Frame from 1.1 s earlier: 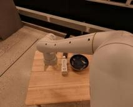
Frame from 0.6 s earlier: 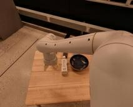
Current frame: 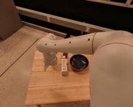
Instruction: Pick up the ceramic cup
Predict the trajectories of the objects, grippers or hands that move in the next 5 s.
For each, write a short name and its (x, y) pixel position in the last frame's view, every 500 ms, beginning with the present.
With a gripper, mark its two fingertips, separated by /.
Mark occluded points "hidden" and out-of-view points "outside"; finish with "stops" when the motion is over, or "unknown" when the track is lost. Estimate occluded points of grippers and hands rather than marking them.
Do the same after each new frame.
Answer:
robot's right gripper: (46, 70)/(59, 69) (46, 70)/(59, 69) (46, 70)/(59, 69) (51, 62)/(63, 60) (52, 58)/(63, 55) (53, 56)/(64, 54) (55, 58)/(65, 55) (53, 58)/(62, 55) (53, 59)/(63, 57) (53, 60)/(62, 57) (56, 59)/(58, 59)

